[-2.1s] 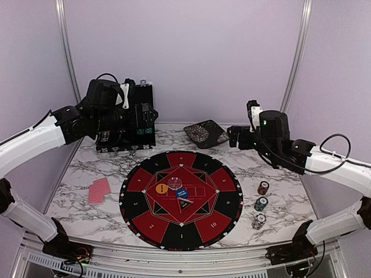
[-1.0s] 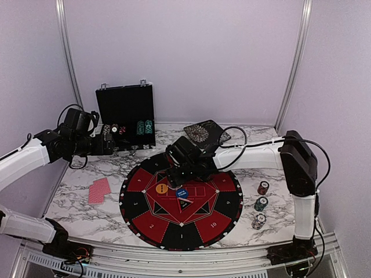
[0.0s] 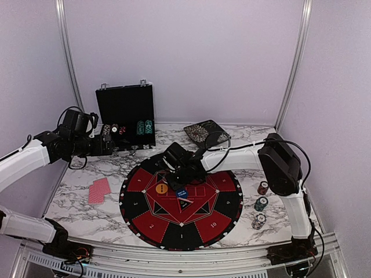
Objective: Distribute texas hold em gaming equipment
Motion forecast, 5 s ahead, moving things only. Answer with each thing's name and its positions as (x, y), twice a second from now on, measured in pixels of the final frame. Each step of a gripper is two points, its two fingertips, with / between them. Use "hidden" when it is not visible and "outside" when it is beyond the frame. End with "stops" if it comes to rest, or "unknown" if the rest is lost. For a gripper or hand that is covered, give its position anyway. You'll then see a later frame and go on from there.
clear round dealer button: (169, 178) (165, 176) stops
robot's right gripper: (170, 185)/(178, 180) (164, 182)/(172, 178) (163, 183)/(171, 179) (171, 189)/(180, 183) (173, 194)/(184, 188) (177, 196)/(187, 191) (181, 192)/(191, 187) (195, 179)/(204, 175) (197, 177)/(207, 173) (196, 177)/(207, 173) (188, 181)/(199, 175)

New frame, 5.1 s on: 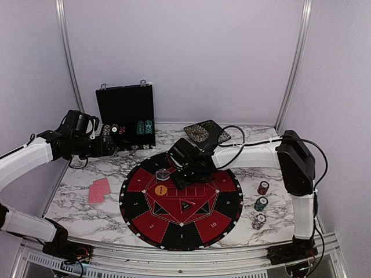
orange big blind button: (161, 190) hidden hidden hidden hidden hidden hidden hidden hidden (158, 209) (158, 209)
robot's right gripper: (175, 184)/(188, 178) (159, 196)/(173, 188) (156, 193)/(167, 187) (155, 194)/(164, 188) (151, 208)/(160, 201) (152, 210)/(162, 204) (151, 212)/(162, 205) (153, 207)/(166, 198) (174, 198)/(185, 191) (177, 204)/(187, 197) (178, 208)/(188, 202)

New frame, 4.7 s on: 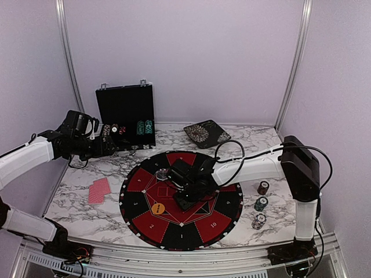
robot's left gripper: (97, 153)/(116, 148) (97, 153)/(117, 149) (98, 153)/(117, 149) (100, 153)/(119, 149) (103, 156)/(123, 154) (108, 147)/(129, 145) (108, 151)/(129, 151) stops
robot's right gripper: (178, 205)/(188, 199) (181, 209)/(191, 203) (182, 207)/(193, 200) (193, 171)/(208, 167) (246, 165)/(261, 165) (260, 173)/(273, 174) (258, 181)/(271, 182) (258, 184)/(269, 184) stops

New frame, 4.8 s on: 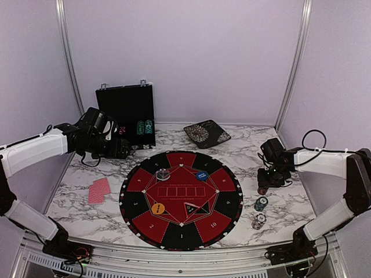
black and red poker chip stack: (264, 185) (264, 185) (264, 185) (264, 185) (264, 185) (263, 183) (254, 176) (236, 171) (223, 167) (217, 165) (216, 165)
robot's right gripper: (259, 184)/(268, 184) (258, 186)/(268, 187) (258, 185)/(269, 186) (259, 185)/(268, 185) (260, 186)/(268, 186) (259, 183)/(268, 183) (251, 172)/(259, 172) (231, 171)/(240, 170) (220, 169)/(228, 167) (211, 166)/(219, 164) (211, 166)/(219, 165)

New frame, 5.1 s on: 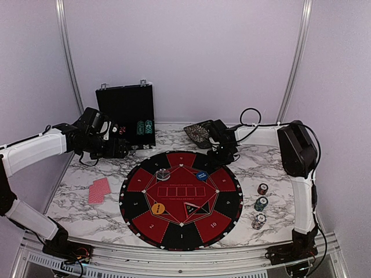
black and red poker chip stack: (263, 188) (263, 188) (263, 188) (263, 188) (263, 188) (263, 188) (263, 188) (263, 188) (263, 188) (262, 185) (258, 177)
robot's right gripper: (211, 166)/(219, 165) (209, 167)/(220, 165) (211, 159)/(224, 156) (238, 162)/(252, 161) (258, 182)/(271, 181) (257, 183)/(269, 183) (258, 186)/(268, 187) (258, 187)/(267, 188) (258, 187)/(266, 187) (259, 185)/(267, 185) (253, 176)/(261, 176)

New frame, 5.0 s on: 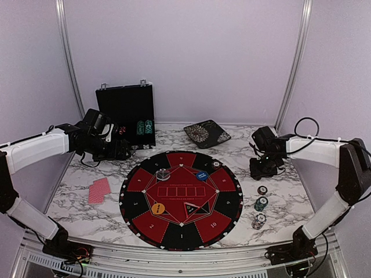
black and red poker chip stack: (256, 176) (229, 166) (203, 164) (188, 166) (184, 167) (181, 168) stops
robot's left gripper: (110, 156)/(130, 155) (110, 156)/(130, 155) (110, 156)/(130, 155) (110, 156)/(130, 155) (110, 156)/(130, 155) (110, 156)/(130, 155) (112, 157)/(131, 156) (133, 158)/(154, 160) (160, 157)/(179, 163) (170, 161)/(187, 168) (174, 166)/(187, 171)
robot's right gripper: (251, 175)/(260, 175) (228, 165)/(236, 164) (200, 166)/(208, 164) (183, 169)/(190, 166) (177, 169)/(184, 166) (176, 170)/(184, 167) (174, 170)/(186, 165) (189, 147)/(204, 142) (221, 134)/(238, 132) (227, 135)/(244, 134) (228, 137)/(244, 136)

